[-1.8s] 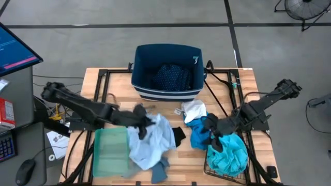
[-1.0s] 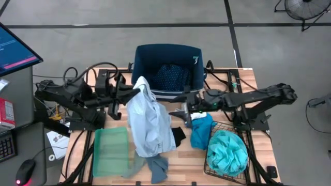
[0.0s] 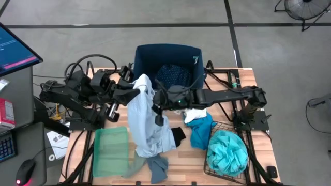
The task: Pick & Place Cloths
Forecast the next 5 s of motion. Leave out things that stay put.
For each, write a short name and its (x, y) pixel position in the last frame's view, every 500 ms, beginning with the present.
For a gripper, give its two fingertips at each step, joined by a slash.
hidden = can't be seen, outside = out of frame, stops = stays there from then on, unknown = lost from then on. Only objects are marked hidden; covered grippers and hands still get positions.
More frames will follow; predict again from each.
light blue shirt: (149, 119) (151, 111) (166, 99) (171, 102) (172, 103) (172, 102) (148, 84) (136, 82) (137, 84) (138, 86) (154, 56)
robot's left gripper: (140, 89)/(140, 89) (138, 97)/(138, 97) (152, 92)/(152, 93) (165, 91)/(167, 103) (178, 86)/(181, 100) (173, 82)/(173, 82) (143, 63)/(143, 63) (131, 62)/(131, 62) (126, 72)/(126, 72) (137, 80)/(137, 80) (140, 54)/(140, 54)
robot's right gripper: (143, 104)/(143, 103) (154, 81)/(154, 81) (171, 69)/(171, 69) (169, 74)/(169, 74) (158, 85)/(158, 85) (161, 88)/(161, 88) (183, 91)/(184, 87) (155, 103)/(158, 89) (133, 86)/(139, 70) (140, 71)/(140, 70) (173, 26)/(173, 26)

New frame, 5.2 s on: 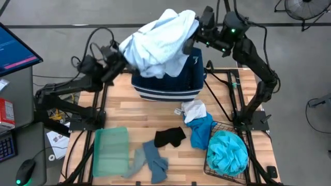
light blue shirt: (160, 44) (167, 58) (169, 67) (169, 71) (168, 75) stops
robot's left gripper: (140, 40)/(141, 40) (155, 48)/(156, 48) (155, 55)/(155, 55) (156, 58)/(158, 61) (150, 64)/(154, 70) (139, 58)/(143, 64) (111, 68)/(106, 78) (123, 95)/(119, 102) (134, 105)/(133, 109) stops
robot's right gripper: (177, 20)/(177, 20) (176, 43)/(176, 43) (176, 57)/(176, 57) (177, 64)/(179, 60) (185, 73)/(189, 63) (188, 69)/(192, 60) (205, 77)/(209, 68) (205, 104)/(211, 94) (205, 120)/(212, 112) (199, 122)/(205, 114) (201, 130)/(204, 121)

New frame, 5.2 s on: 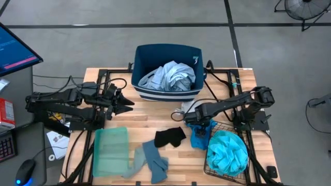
bright blue cloth: (201, 132) (197, 130) (191, 118) (200, 104) (218, 135) (225, 139) (226, 141) stops
white cloth: (193, 111) (193, 111) (185, 118) (181, 121) stops
robot's left gripper: (135, 104)/(133, 109) (135, 103)/(134, 107) (135, 103)/(134, 107) (135, 102)/(134, 107) (135, 102)/(134, 107) (135, 101)/(134, 105) (135, 101)/(134, 105) (139, 101)/(138, 105) (148, 104)/(148, 109) (156, 111)/(154, 122) (167, 117)/(165, 129)
robot's right gripper: (202, 131)/(204, 122) (201, 128)/(201, 127) (195, 116)/(195, 115) (206, 103)/(206, 103) (227, 127)/(227, 127) (235, 137)/(235, 137) (231, 150)/(231, 150) (222, 155)/(223, 155) (222, 156)/(223, 155) (221, 157)/(226, 151) (217, 149)/(221, 144)

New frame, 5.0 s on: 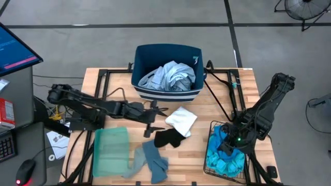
white cloth: (182, 121) (182, 121) (183, 121) (184, 120) (185, 119) (180, 111) (172, 95) (168, 96) stops
robot's left gripper: (167, 117)/(165, 129) (179, 121)/(177, 131) (181, 125)/(178, 135) (182, 123)/(179, 131) (184, 119)/(184, 120) (183, 106)/(183, 106) (166, 84)/(166, 85) (164, 89)/(164, 89) (163, 82)/(163, 82) stops
robot's right gripper: (217, 149)/(221, 144) (216, 149)/(220, 143) (215, 149)/(219, 144) (215, 149)/(219, 143) (213, 148)/(218, 143) (212, 147)/(216, 141) (208, 157)/(210, 150) (195, 142)/(194, 134) (185, 107)/(188, 99) (182, 96)/(186, 86) (172, 95)/(176, 86)

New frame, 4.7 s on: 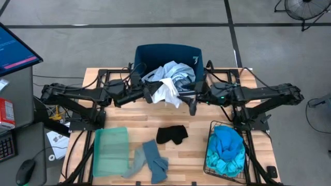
white cloth: (167, 92) (167, 94) (180, 102) (213, 118) (223, 150) (225, 155) (222, 158) (223, 161) stops
robot's left gripper: (163, 82)/(163, 82) (164, 83)/(164, 83) (166, 91)/(166, 92) (165, 97)/(166, 104) (165, 97)/(166, 104) (165, 101)/(166, 108) (163, 106)/(164, 113) (160, 115)/(159, 122) (153, 132)/(149, 144) (153, 146)/(149, 157) (162, 151)/(160, 162)
robot's right gripper: (177, 96)/(181, 87) (172, 91)/(175, 84) (178, 83)/(178, 83) (212, 103)/(212, 103) (225, 135)/(225, 135) (234, 148)/(234, 148) (225, 153)/(225, 153) (222, 153)/(223, 153) (220, 158)/(224, 154) stops

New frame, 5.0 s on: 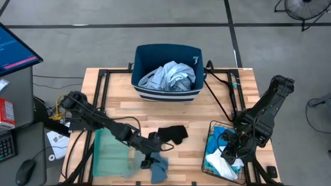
slate blue sock: (156, 162) (156, 162) (156, 163) (155, 156) (138, 143) (116, 133) (114, 140) (112, 142) (113, 144) (116, 146) (118, 148)
robot's left gripper: (162, 151)/(160, 162) (159, 159)/(157, 169) (158, 160)/(157, 165) (159, 157)/(159, 157) (129, 126)/(129, 126) (108, 131)/(108, 131) (97, 148)/(97, 148) (85, 154)/(85, 154) (93, 153)/(93, 153) (113, 143)/(113, 143) (115, 157)/(116, 158)
robot's right gripper: (221, 156)/(224, 152) (219, 155)/(222, 150) (218, 153)/(220, 149) (218, 152)/(219, 149) (218, 152)/(219, 149) (218, 152)/(219, 149) (216, 148)/(218, 144) stops

